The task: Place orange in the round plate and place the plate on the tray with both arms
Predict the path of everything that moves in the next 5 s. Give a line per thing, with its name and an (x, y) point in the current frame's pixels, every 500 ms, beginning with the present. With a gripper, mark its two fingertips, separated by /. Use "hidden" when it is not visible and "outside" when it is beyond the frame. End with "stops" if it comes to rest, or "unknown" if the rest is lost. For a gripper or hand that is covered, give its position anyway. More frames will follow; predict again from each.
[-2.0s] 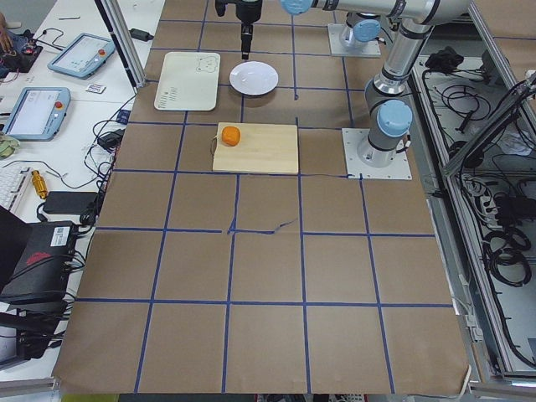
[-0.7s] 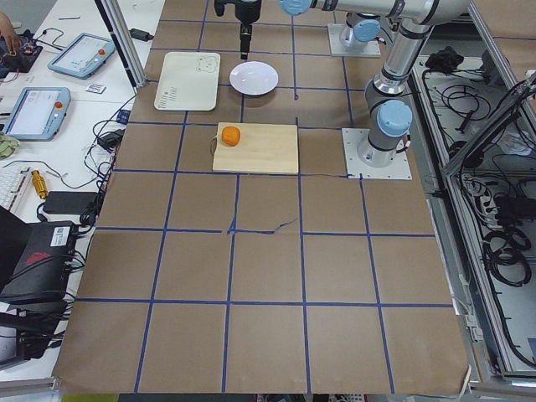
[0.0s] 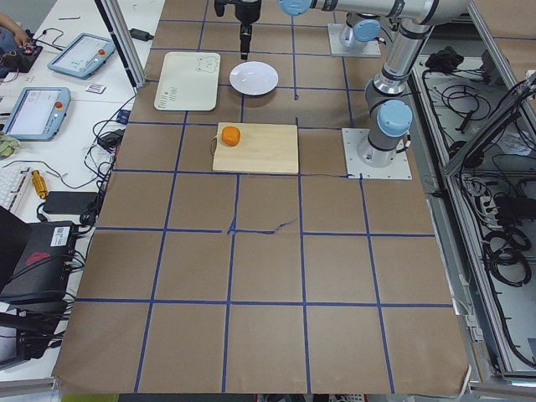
orange: (230, 136) (230, 136) (230, 136) (230, 136) (230, 136) (230, 134) (229, 131) (236, 113) (254, 73) stops
robot's left gripper: (245, 62)/(246, 44) (246, 73)/(246, 56) (251, 111)/(253, 96) (240, 137)/(244, 122) (233, 146)/(239, 132) (230, 146)/(236, 131) (229, 140)/(233, 128) (240, 104)/(241, 91) (256, 81)/(255, 68) (254, 83)/(253, 67) (242, 71)/(239, 54)

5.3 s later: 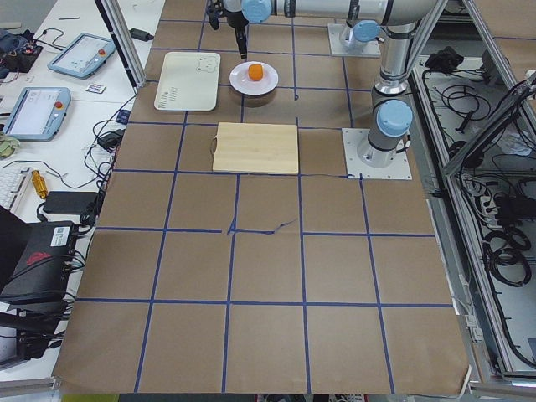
orange: (255, 72) (256, 72) (256, 73) (256, 73) (256, 73) (256, 73) (256, 73) (254, 74) (248, 78) (242, 82) (224, 80)
round white plate: (254, 78) (254, 78) (254, 78) (254, 78) (254, 78) (254, 78) (254, 78) (253, 78) (251, 78) (250, 79) (233, 75)
robot's left gripper: (245, 60)/(242, 42) (251, 56)/(249, 40) (258, 57)/(256, 41) (258, 56)/(256, 40) (253, 56)/(250, 40) stops
robot's right gripper: outside outside (253, 1)/outside (249, 3)/outside (236, 23)/(236, 16) (236, 52)/(238, 47) (241, 67)/(242, 62) (245, 74)/(247, 70) (249, 77)/(250, 75) (249, 74)/(250, 74) (241, 67)/(241, 67)

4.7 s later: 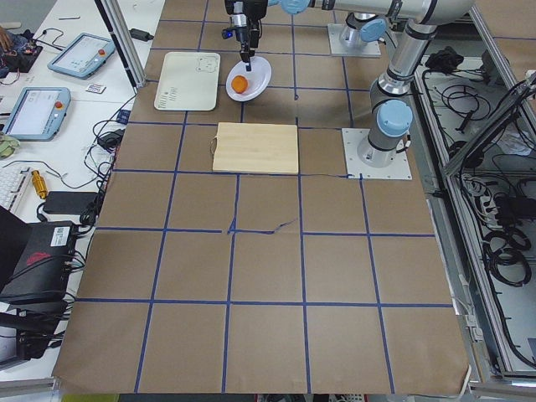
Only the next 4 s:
orange: (240, 84) (213, 76) (187, 69) (180, 72) (182, 77) (183, 81) (186, 79) (190, 75) (193, 73)
round white plate: (249, 79) (222, 72) (195, 65) (186, 67) (186, 72) (187, 77) stops
robot's right gripper: (249, 72)/(249, 71) (231, 63)/(231, 62) (198, 57)/(199, 57) (187, 62)/(188, 62) (190, 66)/(190, 66) (188, 63)/(191, 61) (186, 35)/(191, 30) (211, 2)/outside outside

